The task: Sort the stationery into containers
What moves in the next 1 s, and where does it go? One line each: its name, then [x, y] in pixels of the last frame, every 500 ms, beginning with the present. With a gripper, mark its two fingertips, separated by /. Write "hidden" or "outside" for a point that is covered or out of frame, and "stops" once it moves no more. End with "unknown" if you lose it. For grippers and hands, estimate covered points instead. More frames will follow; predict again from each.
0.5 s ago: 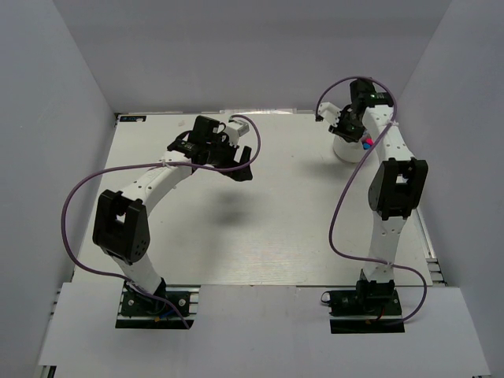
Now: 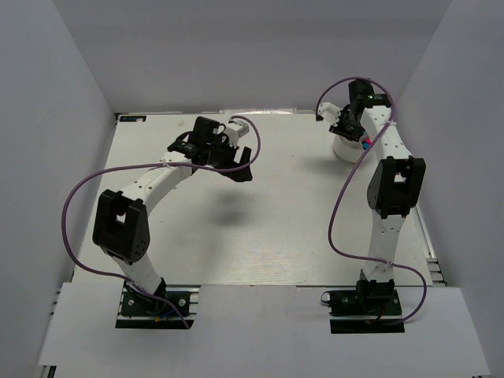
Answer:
robot's left gripper: [235, 168]/[252, 178] [232, 167]/[249, 176] [210, 162]/[230, 164]
robot's right gripper: [351, 140]/[352, 134] [348, 144]/[352, 133] [314, 125]/[327, 111]

